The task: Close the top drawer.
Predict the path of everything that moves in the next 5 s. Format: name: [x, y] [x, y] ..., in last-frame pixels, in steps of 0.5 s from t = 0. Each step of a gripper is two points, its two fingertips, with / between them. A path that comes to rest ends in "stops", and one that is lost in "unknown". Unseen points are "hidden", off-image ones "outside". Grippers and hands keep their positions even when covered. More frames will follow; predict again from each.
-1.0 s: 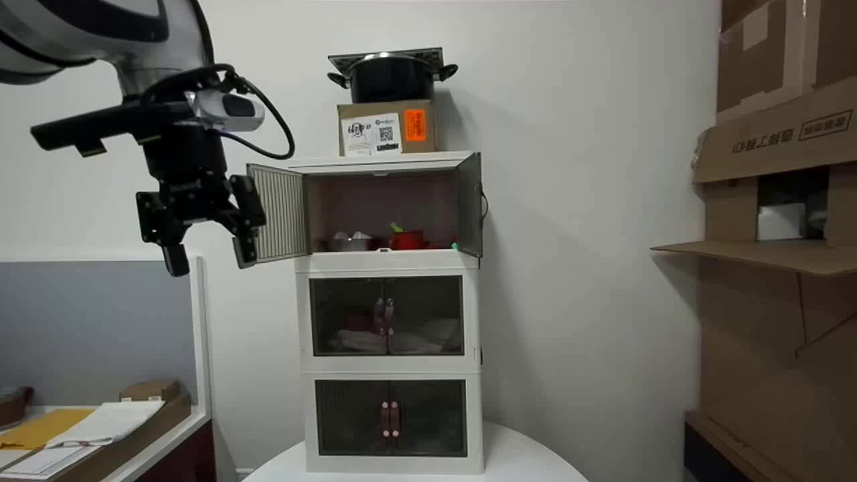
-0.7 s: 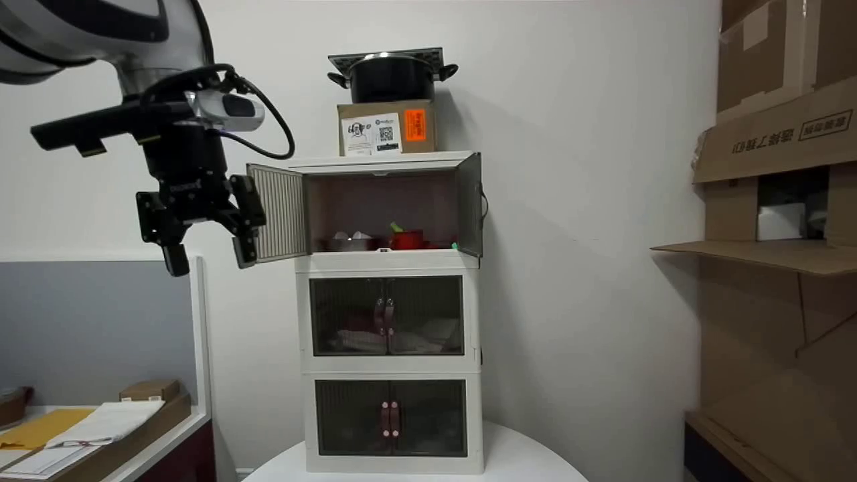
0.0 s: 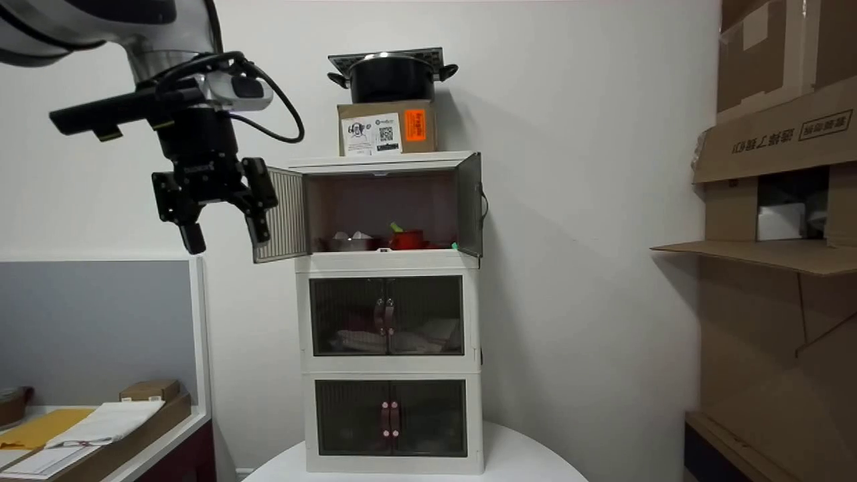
translucent ribbed cabinet door: [279, 213] [279, 213] [279, 213] [279, 213] [283, 213] [303, 213] [328, 213] [332, 213] [337, 213] [341, 213] [344, 213]
gripper: [263, 247]/[205, 254] [284, 181]/[232, 187] [259, 168]/[214, 172] [269, 170]/[233, 176] [293, 174]/[262, 180] [325, 166]/[300, 176] [349, 157]/[329, 169] [342, 189]/[316, 195] [349, 202]/[317, 209] [369, 200]/[337, 210] [374, 205]/[344, 214]

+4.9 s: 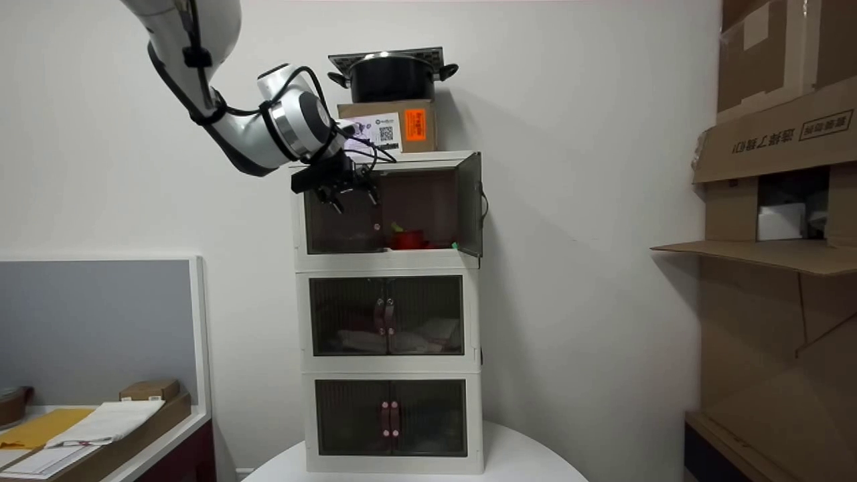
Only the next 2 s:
gripper: [374, 203]/[344, 212] [370, 207]/[339, 216] [324, 243]/[291, 250] [253, 298]/[218, 301] [179, 342]/[152, 344]

